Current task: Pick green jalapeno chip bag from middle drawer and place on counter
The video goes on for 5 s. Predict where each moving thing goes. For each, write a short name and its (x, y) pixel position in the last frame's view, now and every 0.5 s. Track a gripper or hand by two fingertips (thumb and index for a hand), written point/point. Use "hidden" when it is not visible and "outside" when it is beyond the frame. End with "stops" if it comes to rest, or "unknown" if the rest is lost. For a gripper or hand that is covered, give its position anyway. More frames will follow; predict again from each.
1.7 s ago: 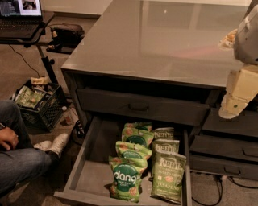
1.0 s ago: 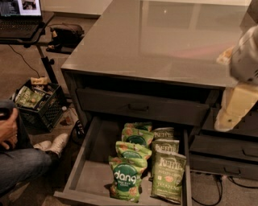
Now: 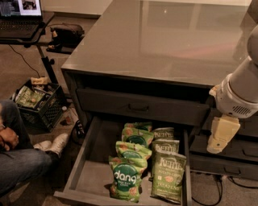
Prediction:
black handheld controller: hidden (8, 114) (4, 113) (3, 114) (8, 116) (13, 118) (17, 117) (21, 120) (23, 125) (26, 129) (28, 131)
robot gripper: (213, 152)/(210, 93) (197, 163)/(197, 109) (188, 171)/(188, 119) (180, 176)/(183, 127) (173, 175)/(179, 132) (170, 172)/(176, 136) (168, 171)/(175, 138) (165, 168)/(172, 138) (164, 167)/(171, 138) (167, 167)/(172, 140) (171, 171)/(173, 144)
human hand on the right: outside (23, 108)/(20, 116) (17, 108)/(15, 116) (14, 109)/(13, 116) (22, 112)/(21, 119) (28, 114)/(27, 120) (31, 113)/(30, 120) (35, 116)/(33, 123) (38, 122)/(36, 129) (39, 126)/(37, 133) (41, 129)/(38, 136)

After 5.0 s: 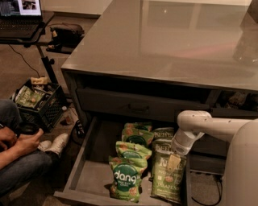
green Kettle jalapeno chip bag: (168, 177) (168, 177) (168, 178) (167, 180) (168, 179) (172, 167) (176, 155) (179, 149) (182, 141) (186, 130) (191, 113)
black handheld controller: (28, 131) (11, 125) hidden hidden hidden hidden hidden hidden hidden hidden hidden
robot gripper: (171, 171)/(173, 144) (172, 171)/(174, 148) (173, 168)/(175, 155) (174, 165)/(175, 160) (175, 165)/(176, 160) (179, 160)/(180, 155) (183, 154)/(183, 150) (187, 144)/(186, 140) (190, 137)/(190, 132) (195, 127)/(194, 122) (201, 105)/(200, 100)
human hand on the right: (41, 129)/(38, 136) (23, 121)/(26, 127) outside outside outside outside outside outside outside outside outside

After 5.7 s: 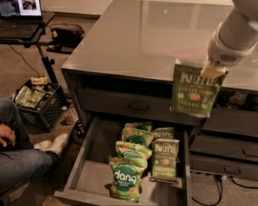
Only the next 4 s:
green Kettle jalapeno chip bag: (197, 89) (197, 74) (202, 60) (207, 48) (205, 41) (197, 39) (179, 43) stops
robot gripper: (208, 77)/(207, 72) (209, 61)/(208, 56) (215, 44)/(213, 39) (219, 31)/(217, 25) (216, 26)/(214, 21) (206, 26)/(205, 22) (185, 37)/(185, 32) stops

